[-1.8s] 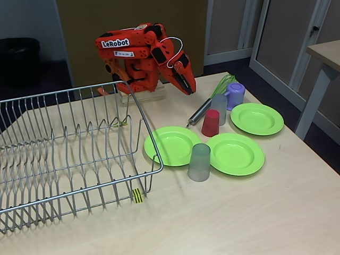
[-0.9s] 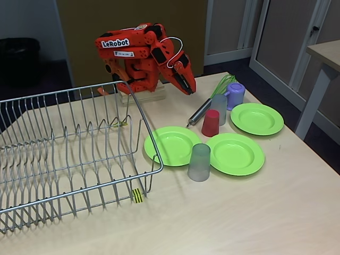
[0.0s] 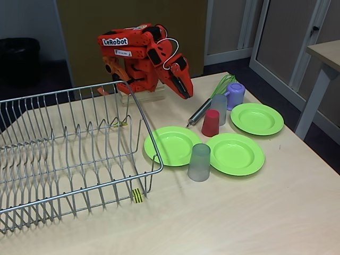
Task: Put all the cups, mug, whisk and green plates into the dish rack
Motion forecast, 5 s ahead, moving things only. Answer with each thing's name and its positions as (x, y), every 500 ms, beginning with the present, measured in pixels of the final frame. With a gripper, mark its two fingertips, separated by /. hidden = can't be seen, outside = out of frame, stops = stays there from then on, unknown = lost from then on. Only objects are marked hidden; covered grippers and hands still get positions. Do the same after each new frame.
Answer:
translucent grey cup: (199, 163) (199, 163) (199, 163) (199, 163) (199, 163) (199, 163) (198, 164) (215, 151) (177, 133) (122, 126) (66, 162)
gripper: (186, 99)/(186, 99) (195, 79)/(198, 77) (222, 84)/(224, 83) (204, 131)/(209, 137) (205, 142)/(206, 155) (204, 150)/(204, 162) (202, 154)/(202, 160) (221, 137)/(229, 141) (200, 111)/(207, 112) (114, 113)/(115, 116) (70, 151)/(69, 158)

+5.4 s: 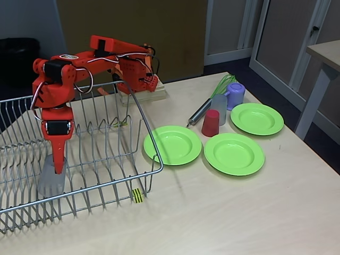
translucent grey cup: (53, 177) (48, 182) (58, 183) stops
gripper: (57, 163)/(57, 170) (52, 167)/(52, 174) (46, 163)/(45, 177) (50, 145)/(51, 156) (139, 122)/(146, 128) (203, 105)/(204, 110) (218, 101)/(220, 109) (209, 104)/(215, 115) (205, 106)/(220, 117) (206, 112)/(219, 121) (207, 118)/(215, 123)

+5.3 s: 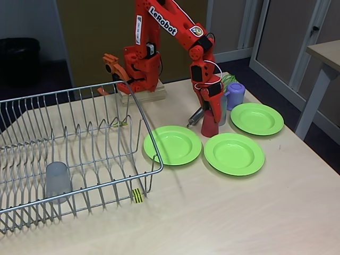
red cup: (210, 124) (206, 99) (148, 108) (104, 159) (82, 179) stops
gripper: (206, 119)/(211, 123) (203, 92)/(209, 94) (141, 104)/(147, 106) (98, 162)/(100, 168) (81, 169)/(82, 176) (79, 165)/(82, 180) (89, 153)/(95, 168) (143, 117)/(151, 125) (204, 96)/(206, 104) (217, 83)/(216, 93) (222, 93)/(221, 104)

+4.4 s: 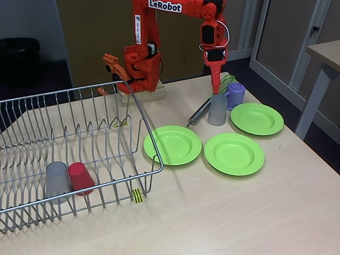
translucent grey cup: (218, 110) (218, 110) (218, 110) (218, 110) (215, 107) (194, 101) (153, 118) (114, 161) (113, 179) (106, 183) (103, 184)
gripper: (216, 85)/(216, 94) (221, 92)/(220, 103) (223, 94)/(223, 106) (221, 99)/(221, 109) (218, 103)/(219, 108) (207, 87)/(211, 90) (143, 102)/(148, 104) (114, 150)/(118, 156) (112, 166)/(116, 173) (108, 170)/(111, 177) (100, 169)/(104, 181)

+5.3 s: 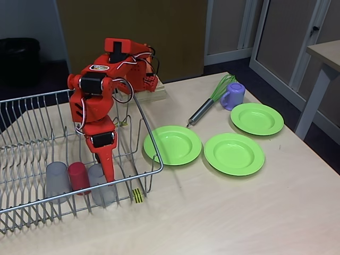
purple mug: (233, 97) (233, 97) (233, 97) (233, 97) (233, 97) (233, 97) (233, 97) (233, 97) (233, 96) (232, 90) (220, 85)
gripper: (100, 168)/(107, 185) (101, 162)/(108, 179) (119, 143)/(130, 157) (177, 110)/(187, 120) (226, 84)/(229, 93) (236, 71)/(243, 79) (235, 77)/(244, 87) (233, 81)/(243, 91) (229, 89)/(238, 99) (228, 85)/(234, 92) (227, 71)/(236, 77)

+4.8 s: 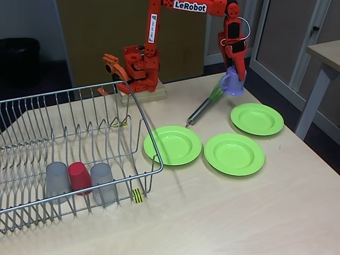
purple mug: (234, 81) (198, 90) (146, 111) (123, 131) (123, 146) (124, 161) (126, 168) (129, 169) stops
gripper: (230, 73)/(238, 80) (204, 79)/(216, 83) (135, 100)/(144, 105) (118, 131)/(125, 142) (119, 143)/(125, 155) (118, 153)/(123, 166) (119, 146)/(128, 168) (123, 122)/(133, 137) (172, 94)/(180, 101) (193, 96)/(194, 97) (193, 104)/(207, 110)

